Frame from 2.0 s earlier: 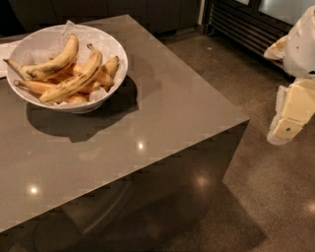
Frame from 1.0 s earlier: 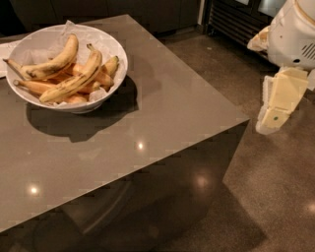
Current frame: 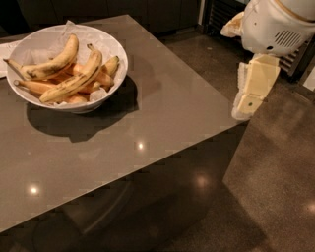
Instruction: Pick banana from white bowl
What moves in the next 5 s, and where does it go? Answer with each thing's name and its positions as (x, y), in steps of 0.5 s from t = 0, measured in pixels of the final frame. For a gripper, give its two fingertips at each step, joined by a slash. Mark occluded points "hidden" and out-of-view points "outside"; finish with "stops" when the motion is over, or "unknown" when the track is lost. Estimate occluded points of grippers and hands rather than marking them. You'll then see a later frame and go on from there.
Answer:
robot gripper: (239, 117)/(222, 33) (226, 108)/(207, 25) (213, 99)/(191, 17) (198, 90)/(173, 9) (178, 80)/(148, 2) (169, 79)/(137, 2) (148, 73)/(111, 0) (141, 71)/(100, 0) (133, 71)/(89, 0) (126, 72)/(80, 4) (119, 72)/(77, 13)

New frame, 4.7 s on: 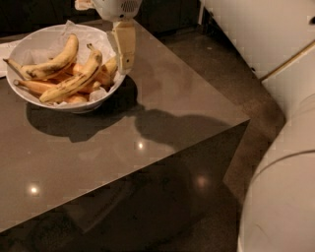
robot gripper: (123, 72)/(77, 6) (118, 72)/(77, 16) (114, 72)/(74, 21) (110, 71)/(71, 24) (107, 70)/(70, 29) (103, 70)/(71, 33) (100, 71)/(72, 39) (98, 73)/(73, 44) (98, 76)/(74, 49) (98, 79)/(76, 53) (98, 80)/(76, 55)

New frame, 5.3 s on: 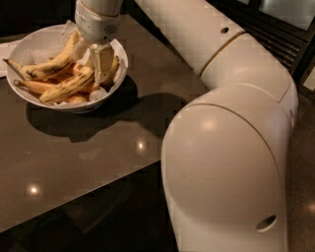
spotted yellow banana: (77, 80) (77, 80) (77, 79) (77, 79) (76, 77) (76, 73) (77, 65) (74, 64) (74, 61) (85, 62) (91, 61)
robot gripper: (98, 82)/(76, 57) (98, 83)/(79, 60) (97, 84)/(81, 64) (96, 83)/(83, 65) (94, 80)/(82, 63) (94, 76)/(82, 59) (95, 69)/(84, 53) (93, 67)/(82, 51) (94, 64)/(84, 48) (103, 67)/(94, 49) (108, 67)/(100, 49)

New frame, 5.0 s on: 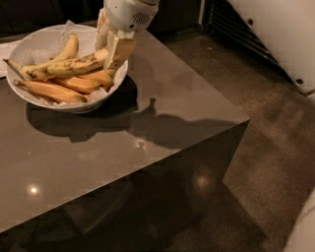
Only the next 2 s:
spotted yellow banana: (91, 61) (95, 61) (105, 60) (119, 59) (132, 59)
robot gripper: (108, 67)/(100, 49) (113, 68)/(105, 49) (122, 69)/(116, 49) (134, 69)/(129, 48) (146, 70)/(142, 48)

